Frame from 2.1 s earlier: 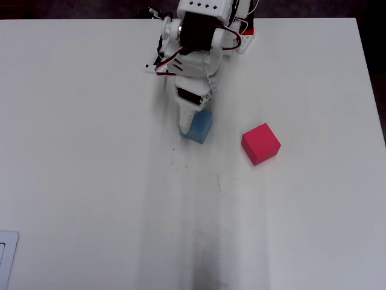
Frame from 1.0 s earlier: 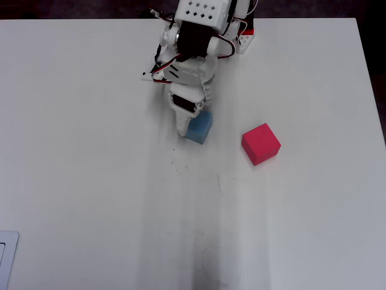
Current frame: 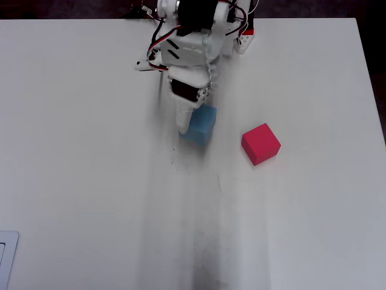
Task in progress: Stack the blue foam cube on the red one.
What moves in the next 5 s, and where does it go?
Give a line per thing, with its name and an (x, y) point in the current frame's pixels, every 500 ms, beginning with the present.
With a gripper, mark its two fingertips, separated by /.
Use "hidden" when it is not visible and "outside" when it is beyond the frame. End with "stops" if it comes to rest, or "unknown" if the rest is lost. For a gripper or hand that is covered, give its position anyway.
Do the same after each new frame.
blue foam cube: (198, 124) (226, 124) (265, 124) (269, 128) (266, 130) (264, 132) stops
white robot gripper: (182, 134)/(192, 116) (214, 134)/(220, 115) (257, 137)/(258, 116) (263, 141)/(264, 121) (260, 144)/(261, 122) (257, 147)/(259, 123) (255, 136)/(257, 113) (255, 105)/(254, 89) (250, 89)/(249, 80) (248, 89)/(247, 83) (248, 90)/(248, 84)

